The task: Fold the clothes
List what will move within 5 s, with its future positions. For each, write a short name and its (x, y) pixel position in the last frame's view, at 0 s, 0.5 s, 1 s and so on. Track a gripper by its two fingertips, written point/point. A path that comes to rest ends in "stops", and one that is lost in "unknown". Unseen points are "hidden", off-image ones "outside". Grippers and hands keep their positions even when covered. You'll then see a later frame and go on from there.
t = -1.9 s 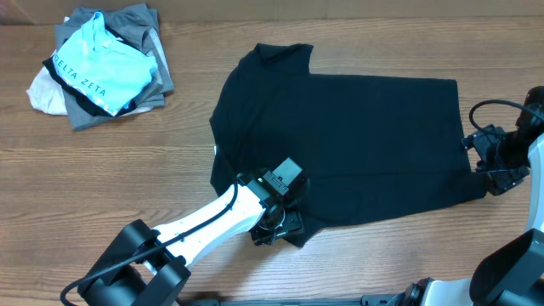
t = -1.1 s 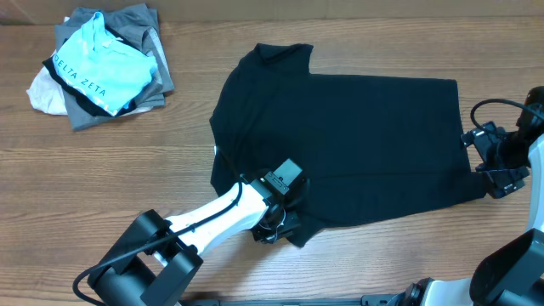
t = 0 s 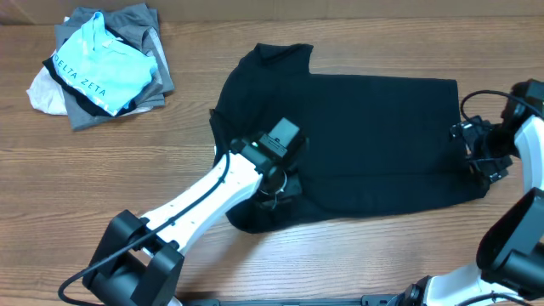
black t-shirt: (332, 142) (327, 137) (327, 136) (326, 136) (326, 135) (326, 132) (326, 128) stops
robot's left gripper: (285, 194)/(285, 194) (273, 176)/(273, 176) (272, 172)/(273, 172) (272, 173)/(272, 172) (272, 172)/(272, 172) (275, 145)/(276, 145) (265, 126)/(266, 126) (250, 116)/(252, 116) (216, 118)/(245, 115) (246, 147)/(246, 147) (256, 175)/(256, 175)
robot's right gripper: (449, 142)/(470, 176) (443, 146)/(465, 179) (438, 162)/(460, 196) (430, 179)/(442, 201) (440, 179)/(445, 188) (445, 168)/(445, 168) (435, 138)/(435, 138) (429, 130)/(429, 130) (409, 119)/(430, 149) (442, 149)/(443, 151) (435, 159)/(435, 159)

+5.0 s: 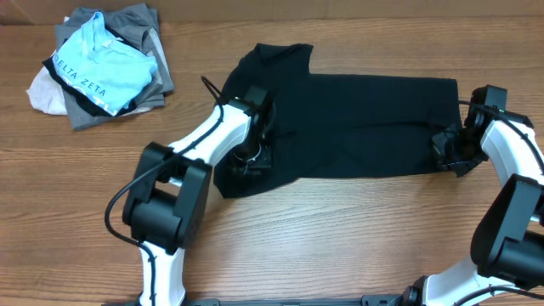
black t-shirt: (326, 127) (322, 129) (314, 136) stops
robot's left gripper: (256, 175)/(256, 175) (249, 180)/(249, 180) (224, 187)/(224, 187) (213, 171)/(215, 171) (231, 149)/(254, 142) (252, 145)/(273, 138) (267, 135)/(268, 135) (275, 115)/(280, 113) (264, 130)/(278, 125) (236, 140)/(237, 139) (243, 155)/(243, 155)
robot's right gripper: (435, 159)/(435, 159) (429, 167)/(429, 167) (431, 178)/(431, 178) (448, 178)/(448, 179) (424, 142)/(450, 173) (420, 141)/(446, 172) (419, 141)/(446, 171) (419, 142)/(446, 172) (419, 142)/(447, 172) (428, 152)/(436, 161) (425, 163)/(433, 171)

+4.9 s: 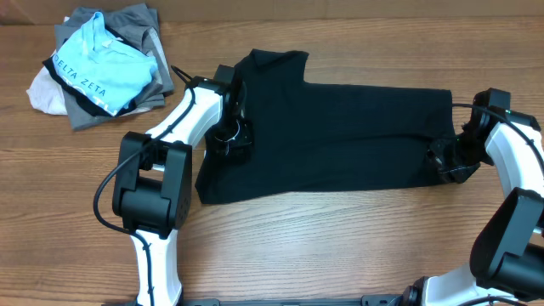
black t-shirt: (313, 138) (312, 138) (307, 139) (303, 139) (298, 140) (298, 140) (298, 141) (297, 143) (297, 143) (298, 144) (305, 148)
robot's left gripper: (243, 155)/(243, 155) (235, 156)/(235, 156) (221, 159)/(221, 159) (208, 160)/(208, 160) (206, 161)/(206, 161) (206, 161)/(206, 160) (205, 163)/(205, 163) (201, 170)/(201, 170) (200, 168)/(202, 168) (200, 168)/(202, 167) (199, 176)/(199, 176)
robot's right gripper: (423, 162)/(431, 171) (420, 184)/(423, 187) (427, 198)/(427, 198) (442, 209)/(442, 209) (436, 174)/(436, 174) (427, 182)/(427, 182) (435, 193)/(435, 193) (445, 208)/(445, 208) (438, 162)/(438, 162) (427, 173)/(427, 173) (430, 188)/(430, 188)

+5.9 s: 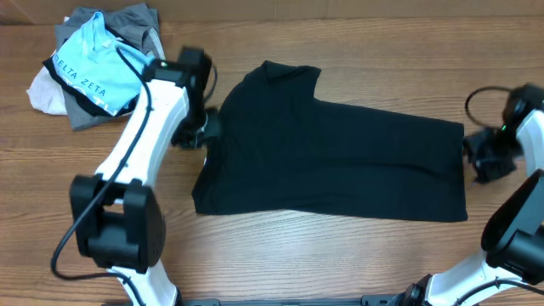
robot's left gripper: (200, 142)/(212, 139) (245, 57)/(282, 48) (268, 71)/(297, 62) (268, 82)/(295, 71) (271, 76)/(290, 68) (278, 72)/(278, 72) (275, 75)/(275, 75) (275, 75)/(275, 75) (275, 75)/(275, 75) (275, 75)/(275, 75) (279, 72)/(279, 72)
robot's right gripper: (460, 152)/(475, 177) (436, 113)/(460, 146) (426, 120)/(454, 151) (428, 124)/(458, 154) (430, 122)/(459, 152) (441, 94)/(470, 123) (447, 108)/(477, 133) (448, 113)/(474, 132) (447, 113)/(473, 132) (447, 123)/(462, 133) (456, 129)/(456, 130)

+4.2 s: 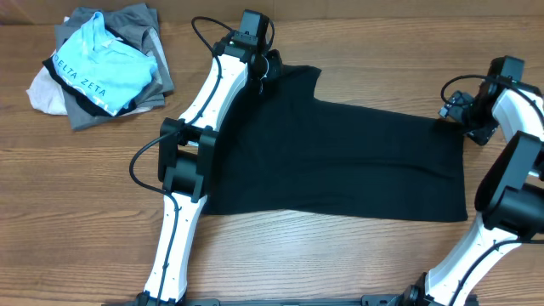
black t-shirt: (318, 156) (318, 156) (318, 156) (318, 157) (321, 160) (316, 167) (310, 174) (308, 177) stops
robot's left gripper: (275, 75)/(275, 75) (275, 75)/(275, 75) (278, 74)/(278, 74) (253, 83)/(254, 83) (235, 96)/(235, 96) (224, 119)/(224, 119) (217, 124)/(217, 124) (207, 160)/(207, 160) (200, 163)/(203, 163) (198, 161)/(203, 161) (244, 133)/(244, 133)
robot's right gripper: (443, 117)/(469, 135) (451, 126)/(459, 132) (456, 130)/(457, 130) (456, 137)/(456, 137) (466, 139)/(466, 139) (467, 156)/(467, 156) (471, 174)/(471, 174) (464, 186)/(464, 186) (464, 203)/(464, 203) (457, 191)/(474, 210) (444, 183)/(449, 188)

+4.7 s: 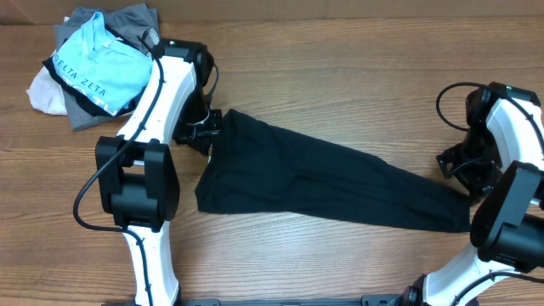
black t-shirt: (304, 178) (304, 178) (304, 178) (303, 176) (299, 170) (298, 167) (298, 167) (291, 168) (285, 169) (276, 170) (266, 169)
robot's left gripper: (206, 155)/(206, 155) (272, 142)/(273, 142) (262, 153)/(262, 153) (227, 149)/(227, 149) (191, 148)/(192, 148) (192, 127)/(192, 127) (251, 150)/(251, 150) (243, 168)/(243, 168) (234, 184)/(234, 184) (218, 179)/(218, 179) (193, 162)/(199, 161)
robot's right gripper: (449, 181)/(474, 207) (434, 180)/(439, 184) (415, 189)/(419, 193) (408, 200)/(414, 205) (400, 172)/(409, 180) (412, 138)/(423, 145) (410, 163)/(417, 168) (410, 169)/(419, 176) (410, 169)/(421, 178) (406, 151)/(420, 163) (428, 119)/(458, 143)

